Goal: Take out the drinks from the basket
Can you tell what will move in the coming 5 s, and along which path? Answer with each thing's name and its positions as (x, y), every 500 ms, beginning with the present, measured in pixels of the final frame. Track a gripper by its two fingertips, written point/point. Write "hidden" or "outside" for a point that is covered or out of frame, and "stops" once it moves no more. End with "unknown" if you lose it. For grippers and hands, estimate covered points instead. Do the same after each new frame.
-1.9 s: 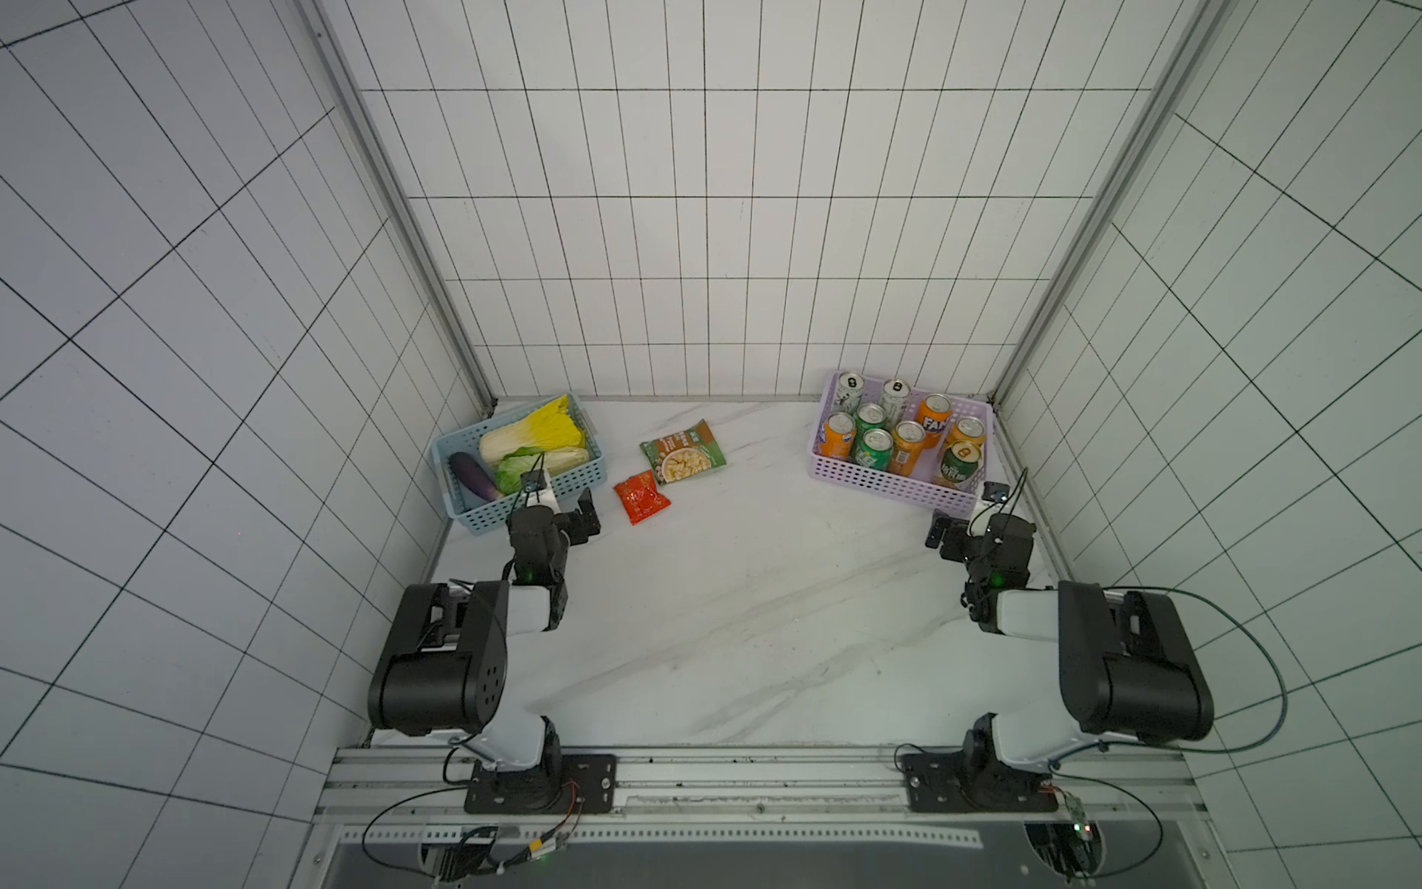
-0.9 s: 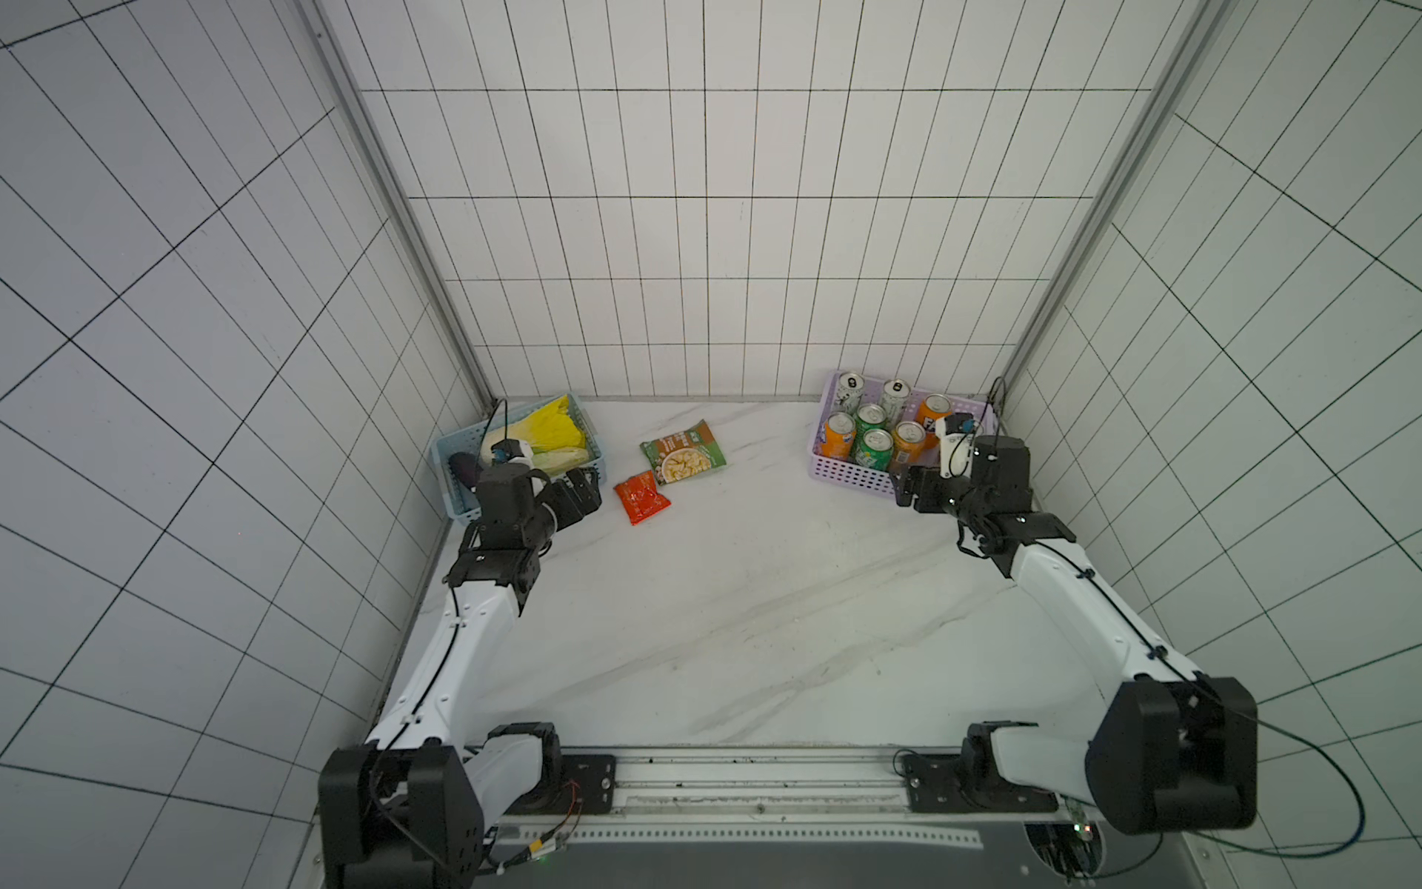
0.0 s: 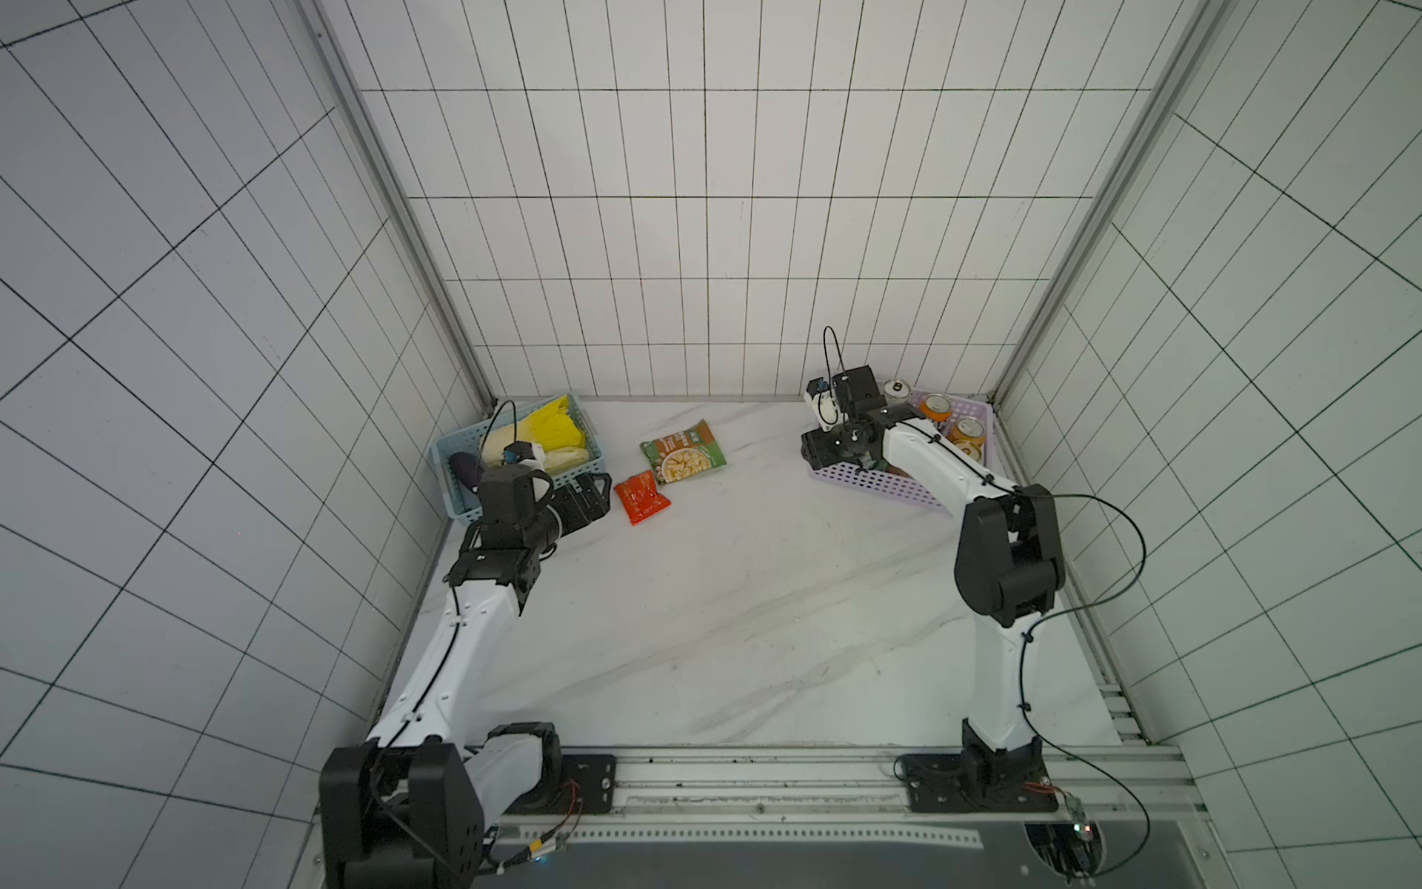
purple plastic basket: (902, 444) (902, 444) (902, 444) (891, 447) (861, 456) (824, 471) (802, 485) stops
tall silver can: hidden hidden hidden hidden (780, 431) (761, 440) (733, 454) stops
tall silver can: (893, 404) (893, 404) (893, 404) (880, 409) (845, 421) (807, 436) (780, 449) stops
orange soda can: hidden hidden hidden (889, 453) (866, 462) (832, 479) (806, 494) (802, 496) hidden (802, 496) (802, 496)
green soda can: (873, 453) (873, 453) (873, 453) hidden hidden hidden hidden hidden hidden (771, 511) (771, 511)
orange Fanta can: (933, 418) (933, 418) (933, 418) (920, 418) (885, 425) (847, 439) (820, 451) stops
orange soda can: (964, 438) (964, 438) (964, 438) (952, 436) (921, 442) (883, 455) (857, 467) stops
green and gold can: (958, 467) (958, 467) (958, 467) (951, 465) (924, 470) (889, 484) (862, 498) (858, 502) hidden (858, 502) (858, 502)
robot's left gripper: (562, 502)/(606, 481) (561, 503)/(606, 481) (562, 504)/(606, 482) (562, 504)/(606, 483) (561, 505)/(605, 482) (560, 506)/(604, 484) (558, 506)/(603, 484) (560, 505)/(604, 482) (623, 488)/(673, 482) (681, 446)/(732, 453) (703, 434)/(751, 448)
robot's right gripper: (802, 453)/(830, 444) (794, 456)/(815, 447) (798, 458)/(814, 451) (800, 462)/(811, 457) (767, 491)/(777, 484) (725, 518)/(736, 511) (700, 536)/(712, 528) (689, 532)/(715, 512) (743, 519)/(782, 494) (845, 544)/(903, 530) (866, 551)/(925, 542)

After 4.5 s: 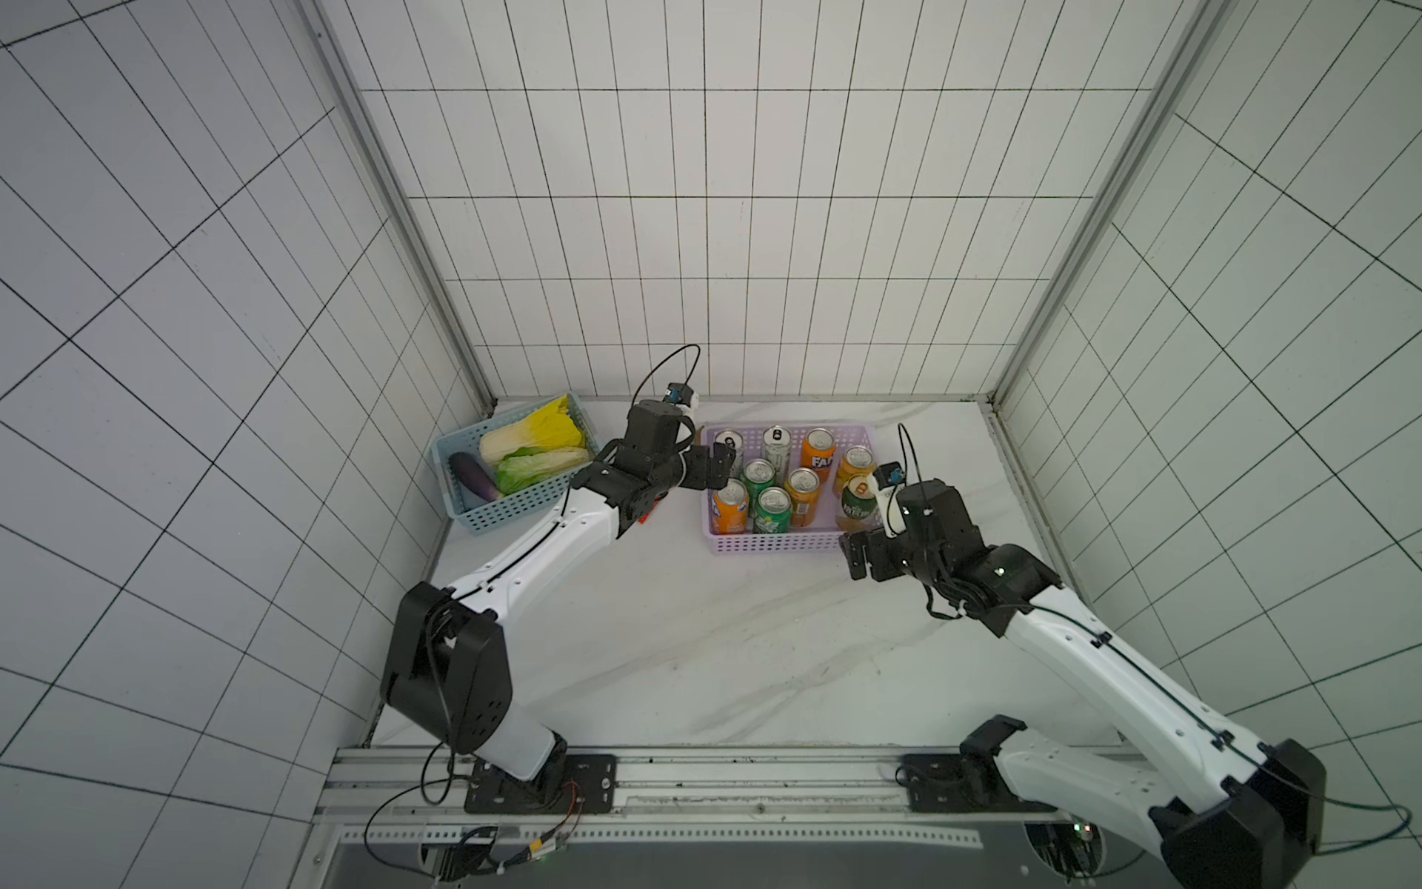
tall silver can: (729, 456) (729, 456) (729, 456) (729, 456) (725, 453) (714, 448) (685, 478) (660, 528) (649, 561) stops
robot's left gripper: (678, 448)/(730, 454) (702, 434)/(750, 448) (717, 435)/(751, 448) (721, 442)/(745, 452) (717, 436)/(742, 446) (704, 414)/(732, 424) (668, 443)/(699, 452) (631, 512)/(663, 520) (631, 539)/(662, 544) stops
robot's right gripper: (841, 542)/(898, 527) (865, 551)/(925, 542) stops

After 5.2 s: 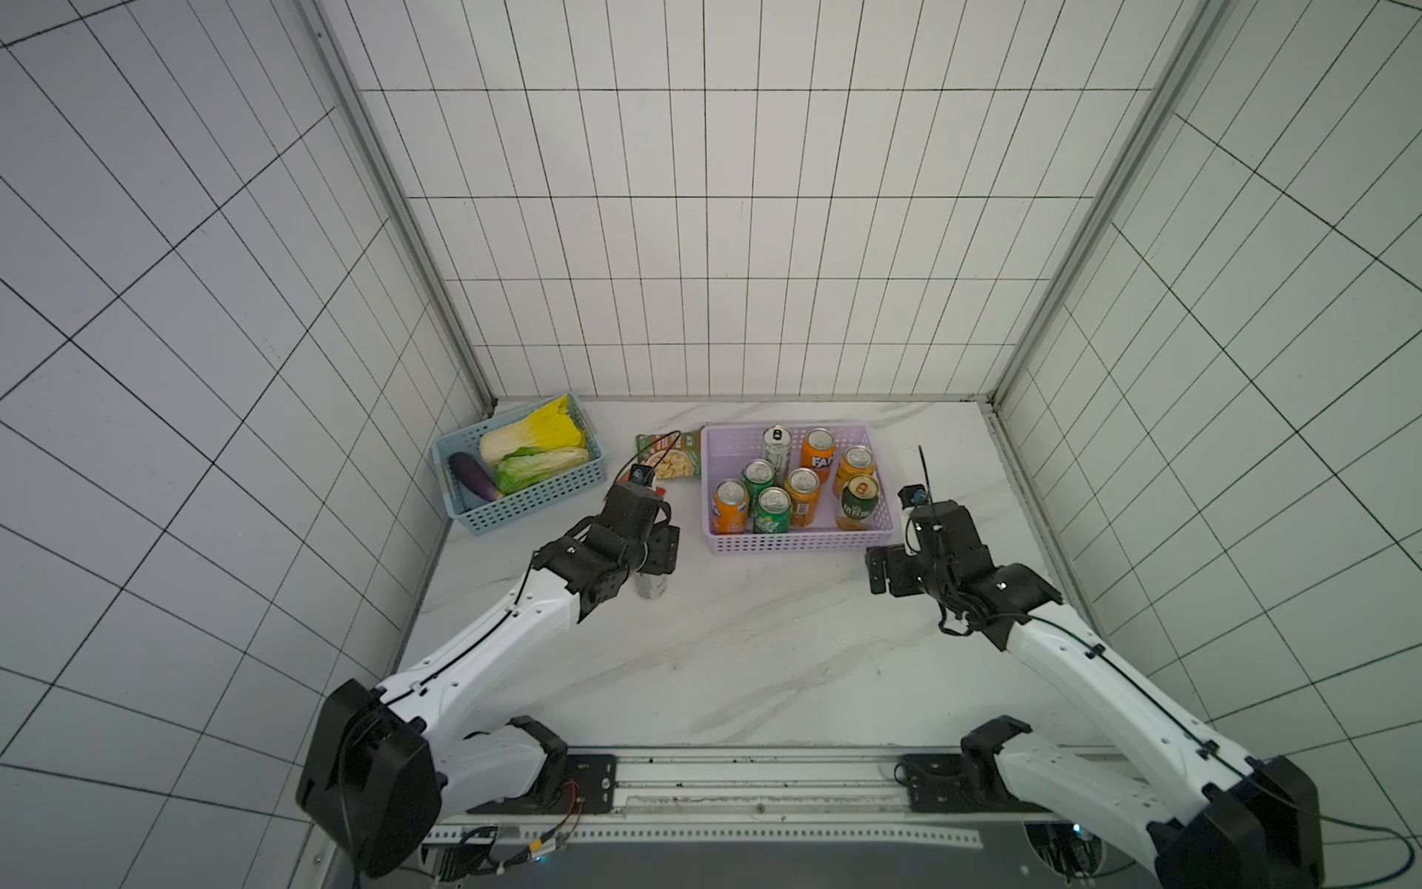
orange soda can: (731, 509) (731, 509) (726, 511) (726, 511) (726, 511) (726, 511) (726, 508) (723, 509) (710, 544) (702, 564) (702, 571)
robot's left gripper: (623, 529)/(671, 537) (668, 478)/(722, 497) (706, 472)/(751, 497) (712, 486)/(749, 507) (718, 492)/(748, 509) (717, 494)/(746, 509) (716, 484)/(745, 501) (717, 483)/(749, 503) (698, 518)/(731, 538) (688, 544)/(721, 561) (690, 550)/(723, 565)

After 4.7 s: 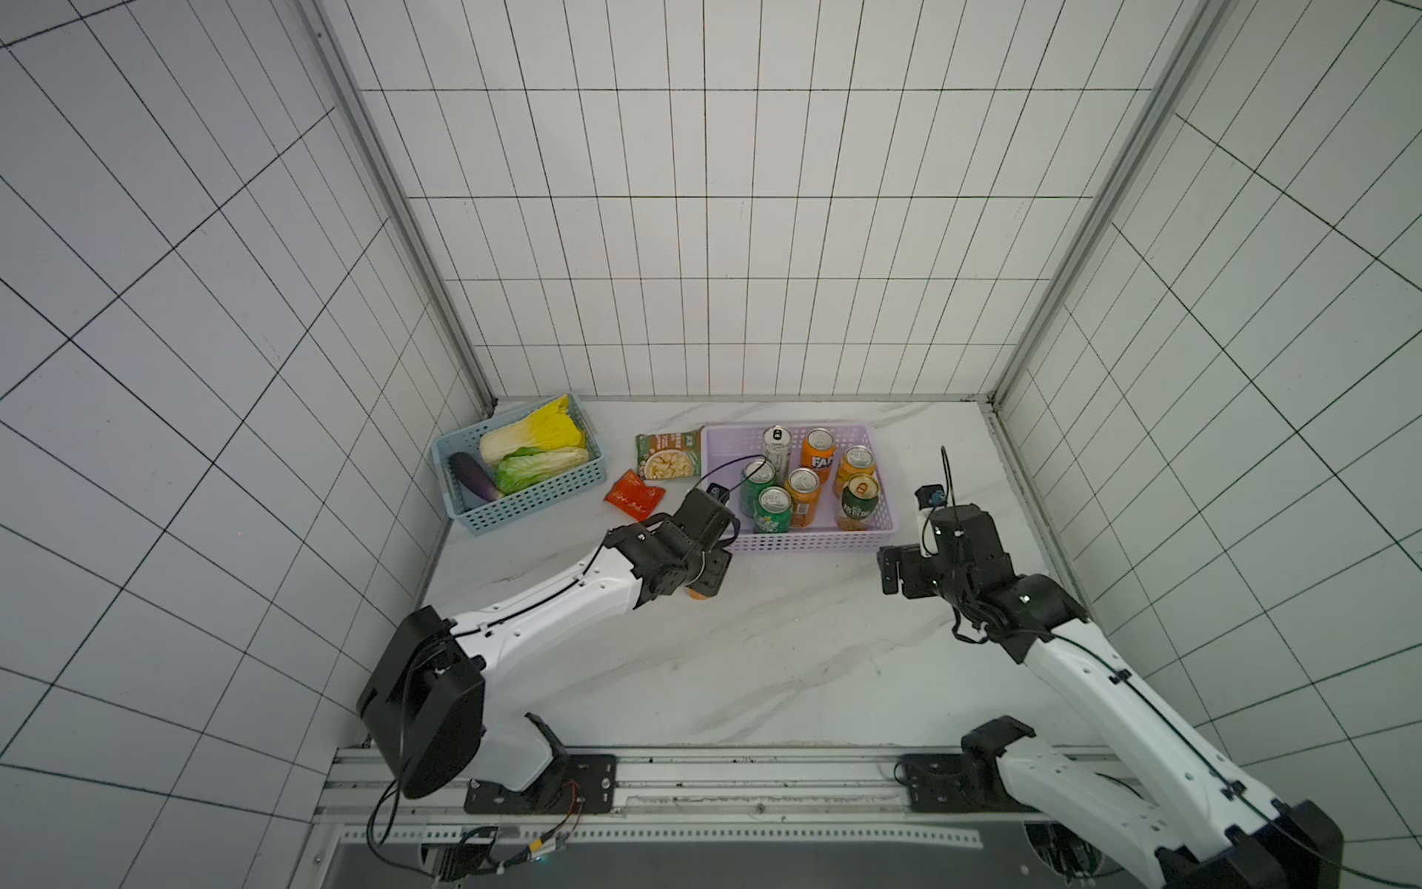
robot's left gripper: (686, 550)/(719, 565) (690, 552)/(723, 567) (691, 555)/(723, 570) (692, 554)/(724, 568) (689, 545)/(729, 562) (684, 516)/(735, 538) (656, 488)/(712, 505) (616, 458)/(674, 465) (585, 463)/(639, 457) stops
robot's right gripper: (880, 557)/(940, 550) (881, 556)/(941, 549) (880, 556)/(940, 550) (880, 556)/(940, 550) (880, 556)/(940, 550) (882, 559)/(942, 553) (876, 547)/(935, 540) (845, 508)/(901, 498) (795, 468)/(847, 454) (760, 449)/(806, 436) (753, 443)/(790, 433)

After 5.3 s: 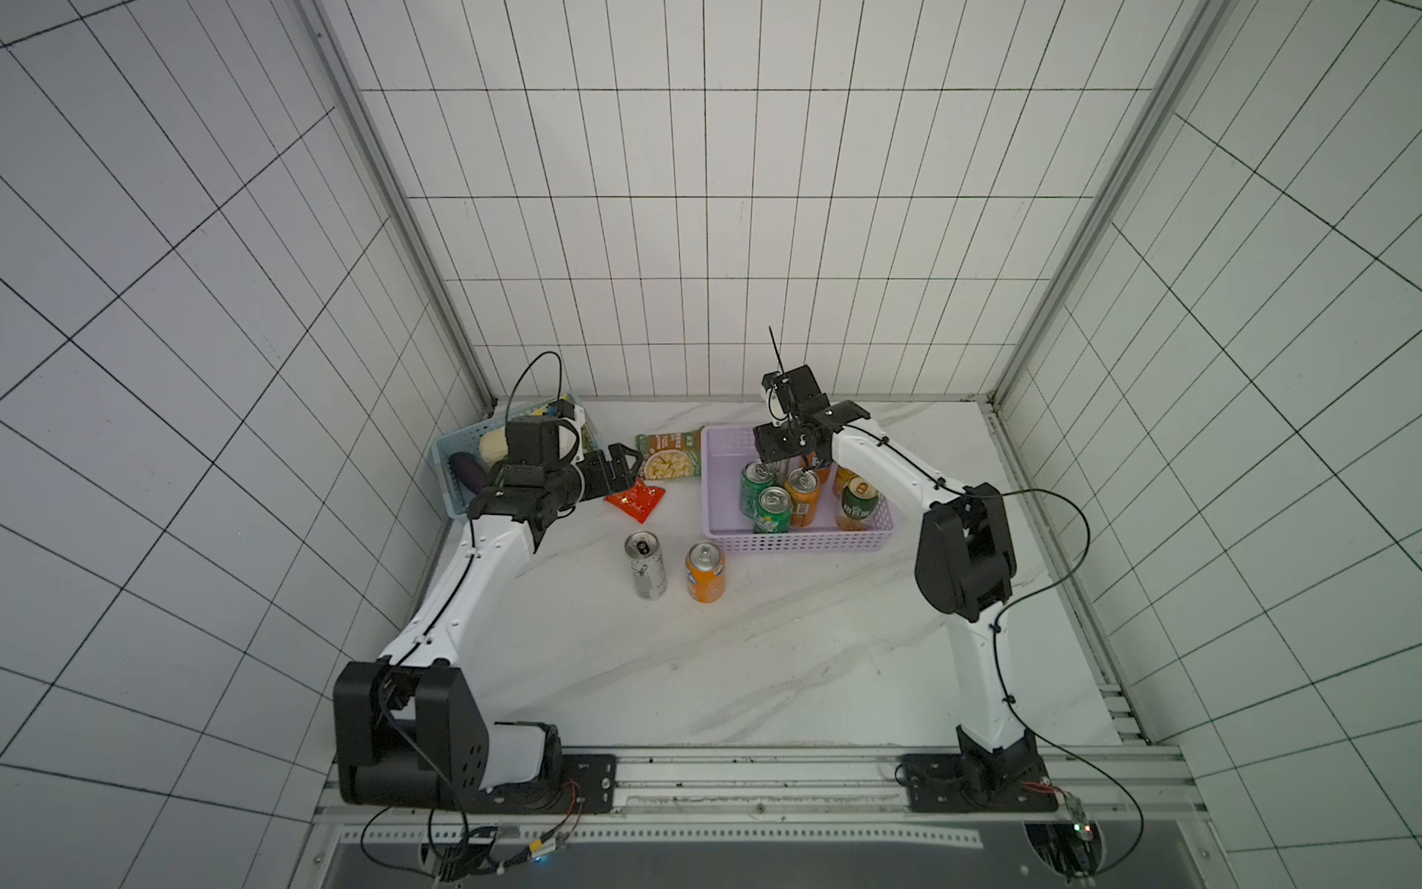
tall silver can: (775, 451) (777, 448) (783, 440) (792, 434) (794, 447) (788, 495) (787, 543) (782, 558) (771, 560) stops
robot's right gripper: (758, 445)/(787, 437) (762, 445)/(790, 437) (768, 438)/(796, 429) (780, 412)/(810, 402) (779, 419)/(811, 404) (774, 472)/(806, 452) (775, 533)/(806, 515) (768, 539)/(799, 523) (755, 542)/(785, 526) (753, 552)/(781, 536) (754, 554)/(782, 539)

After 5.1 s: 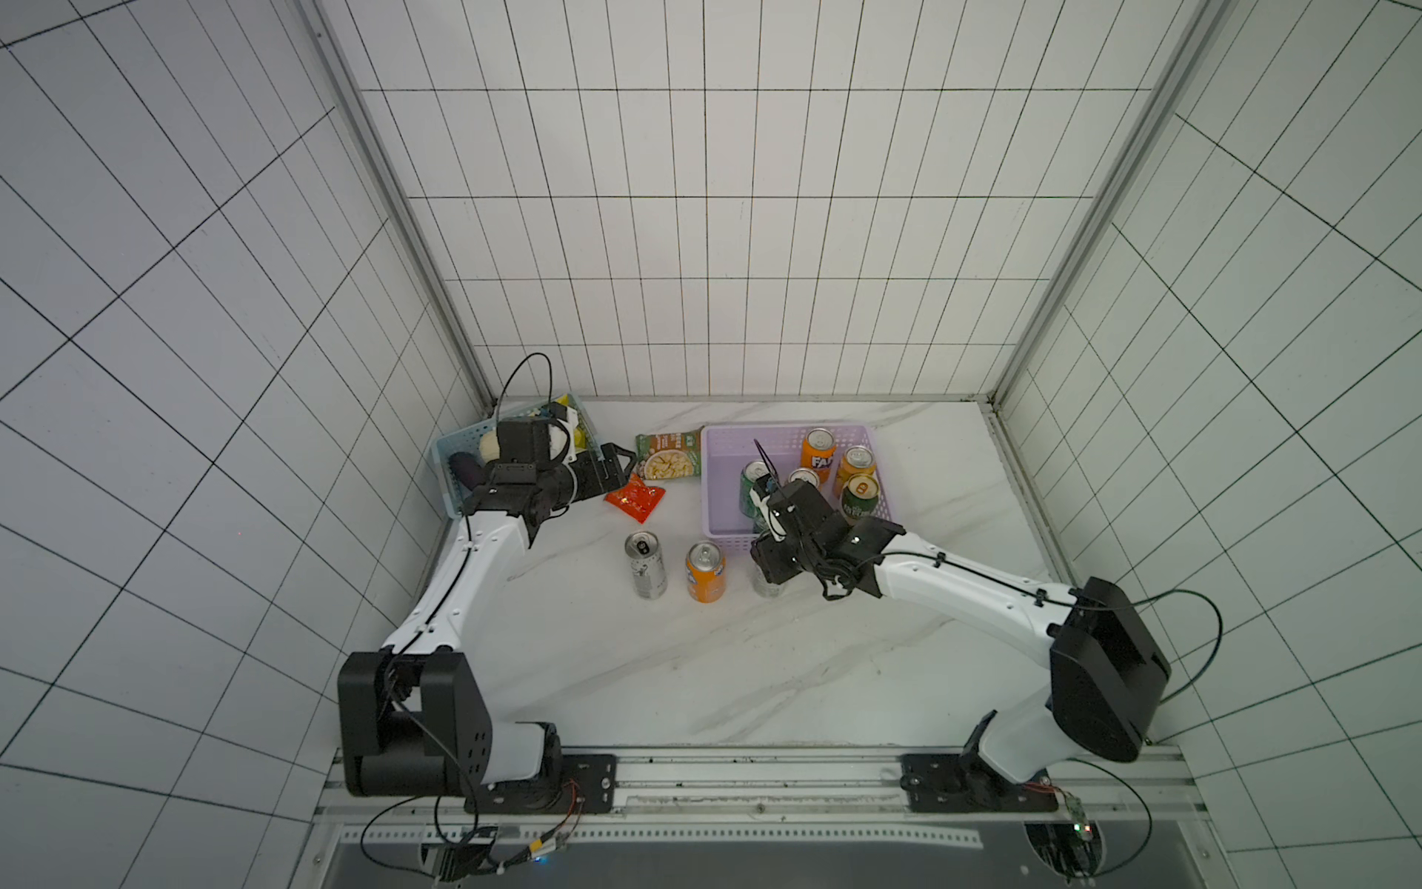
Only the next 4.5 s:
robot's right gripper: (754, 554)/(782, 539) (754, 551)/(796, 530) (793, 506)/(837, 494) (795, 479)/(840, 472) (789, 478)/(833, 472) (784, 485)/(824, 477) (785, 494)/(818, 487) (789, 495)/(822, 488) (797, 481)/(833, 473) (798, 474)/(835, 464)

